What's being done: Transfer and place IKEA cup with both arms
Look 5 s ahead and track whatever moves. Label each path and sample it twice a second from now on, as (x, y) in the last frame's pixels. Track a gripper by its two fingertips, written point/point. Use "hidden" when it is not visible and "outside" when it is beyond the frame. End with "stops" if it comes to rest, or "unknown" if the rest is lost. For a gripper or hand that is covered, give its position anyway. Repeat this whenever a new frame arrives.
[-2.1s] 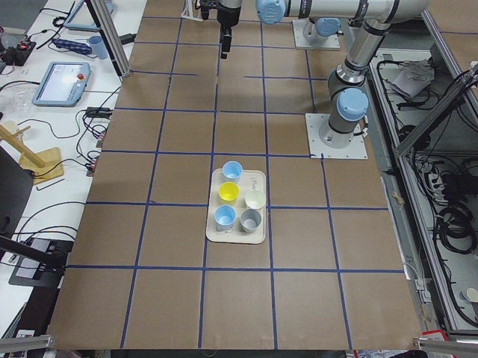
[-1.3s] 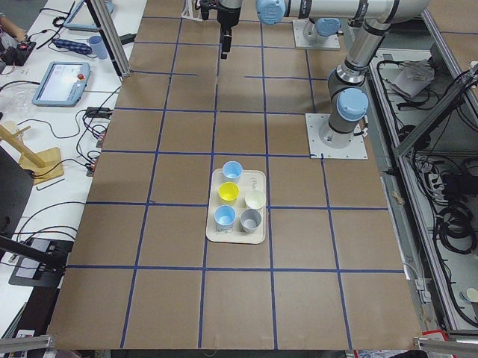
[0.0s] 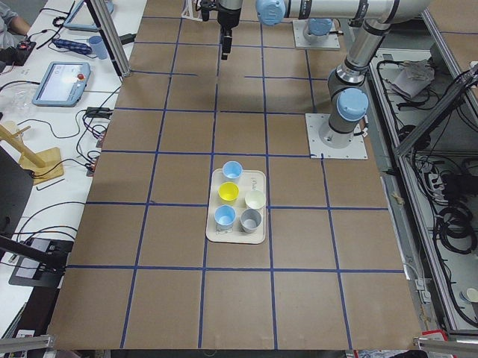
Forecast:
robot's right gripper: outside outside outside outside outside outside outside stops

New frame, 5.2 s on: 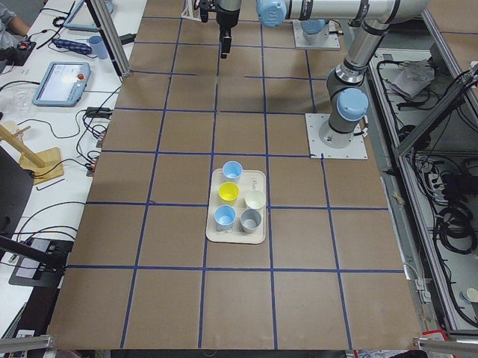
robot's left gripper: (224, 59)/(222, 42) (220, 60)/(219, 40) (219, 61)/(221, 39) (220, 48)/(221, 24) (220, 34)/(219, 9) (221, 26)/(218, 3) (223, 20)/outside (227, 10)/outside (225, 7)/outside (230, 4)/outside outside
robot's right gripper: outside outside outside outside outside outside outside outside outside/(233, 3) stops

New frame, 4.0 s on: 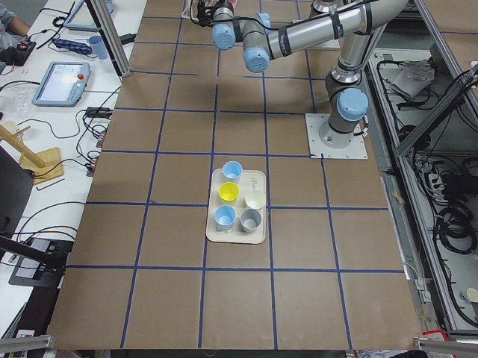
pink cup: hidden hidden hidden hidden hidden hidden hidden (223, 68) (221, 87) (223, 120) (236, 147)
robot's left gripper: (225, 7)/outside (230, 4)/outside outside outside outside outside (225, 14)/(225, 13) (224, 43)/(224, 42) (226, 83)/(226, 82) (221, 121)/(222, 120) (237, 149)/(237, 148)
robot's right gripper: outside/(233, 3) outside/(235, 5) outside/(235, 5) outside/(235, 5) outside/(236, 5) outside outside outside outside outside outside

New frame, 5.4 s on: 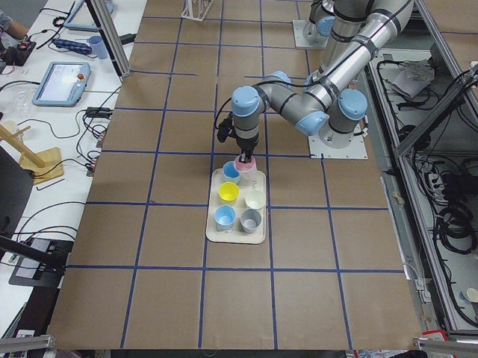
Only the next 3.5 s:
pink cup: (246, 167) (250, 172) (254, 176) (256, 176) stops
robot's left gripper: (248, 160)/(249, 160) (256, 167)/(256, 166) (257, 170)/(257, 168) (256, 174)/(259, 162) (249, 159)/(253, 141) (236, 115)/(238, 98) (231, 74)/(230, 58) (231, 50)/(231, 36)

